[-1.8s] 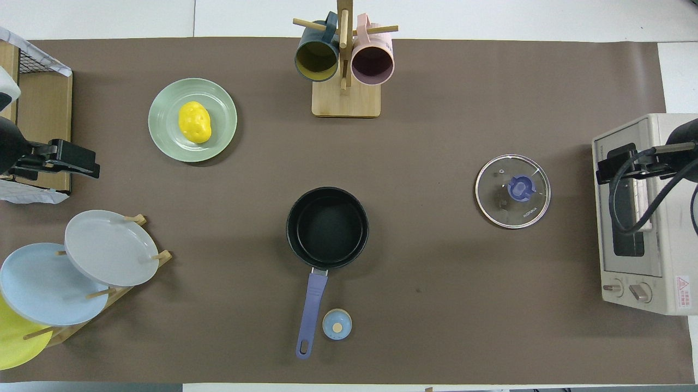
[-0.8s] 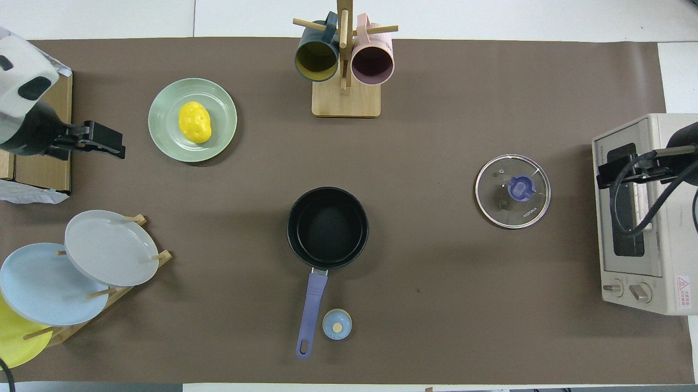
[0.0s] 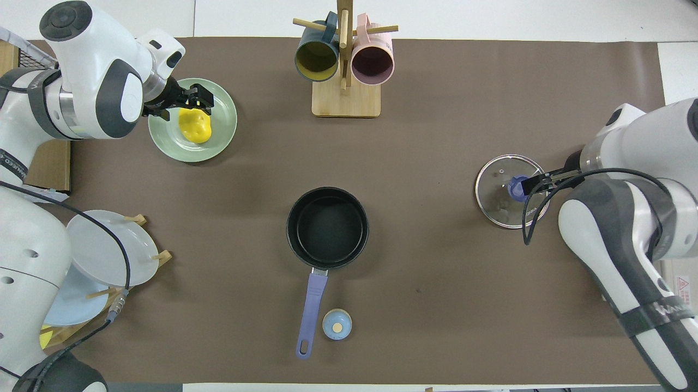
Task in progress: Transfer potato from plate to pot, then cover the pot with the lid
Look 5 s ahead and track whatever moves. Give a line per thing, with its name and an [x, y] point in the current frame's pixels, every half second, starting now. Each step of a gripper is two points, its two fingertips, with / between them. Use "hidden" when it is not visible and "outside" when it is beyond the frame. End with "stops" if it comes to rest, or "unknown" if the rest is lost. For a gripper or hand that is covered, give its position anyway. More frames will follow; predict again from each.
yellow potato: [195, 122] [195, 122] [194, 122] [199, 114] [265, 177] [304, 215] [321, 232] [325, 237] stops
glass lid with blue knob: [513, 192] [513, 192] [513, 192] [513, 192] [513, 192] [513, 192] [513, 191] [502, 187] [489, 180] [501, 178] [460, 187]
robot's left gripper: [206, 109]/[168, 115] [206, 107]/[169, 117] [203, 113]/[178, 120] [210, 98]/[182, 107] [283, 168]/[250, 173] [328, 208]/[298, 209] [335, 219]/[308, 220] [340, 227]/[314, 227] [341, 230]/[315, 229] [344, 220]/[304, 219] [284, 166]/[235, 173]
robot's right gripper: [568, 179]/[526, 188] [548, 181]/[509, 192] [545, 182]/[506, 194] [544, 179]/[505, 190] [540, 178]/[502, 189] [533, 183]/[497, 194] [528, 187]/[503, 194] [524, 184]/[499, 192] [505, 167]/[477, 178] [541, 167]/[509, 179] [509, 164]/[476, 175]

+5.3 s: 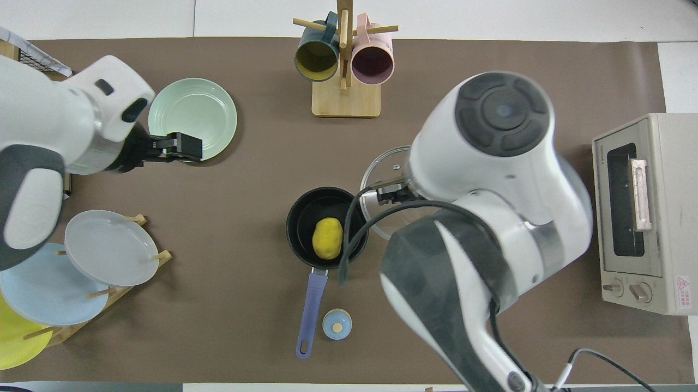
glass lid with blue knob: [409, 195] [337, 224] [326, 228] stops
robot's left gripper: [199, 154]/[147, 159] [105, 158]/[48, 158] [95, 168]/[36, 168] [103, 172]/[45, 172] [116, 178]/[59, 177] stops
robot's right gripper: [433, 188]/[399, 195] [354, 220]/[322, 226] [342, 231]/[311, 236] [339, 232]/[309, 238] [338, 231]/[308, 236] [342, 229]/[313, 235] [340, 227]/[311, 233] [340, 227]/[311, 233] [341, 226]/[312, 232] [340, 225]/[311, 232] [349, 226]/[308, 235]

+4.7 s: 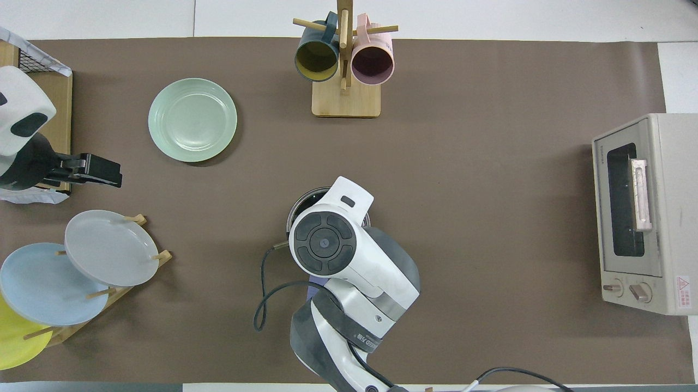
robot's right gripper: [341, 226]/[313, 232] [349, 226]/[308, 235] [360, 200]/[313, 207] [449, 163]/[393, 165] [588, 153]/[526, 153] [629, 173]/[570, 178] [651, 175]/[591, 181] [660, 180]/[598, 185] [666, 180]/[604, 184] stops

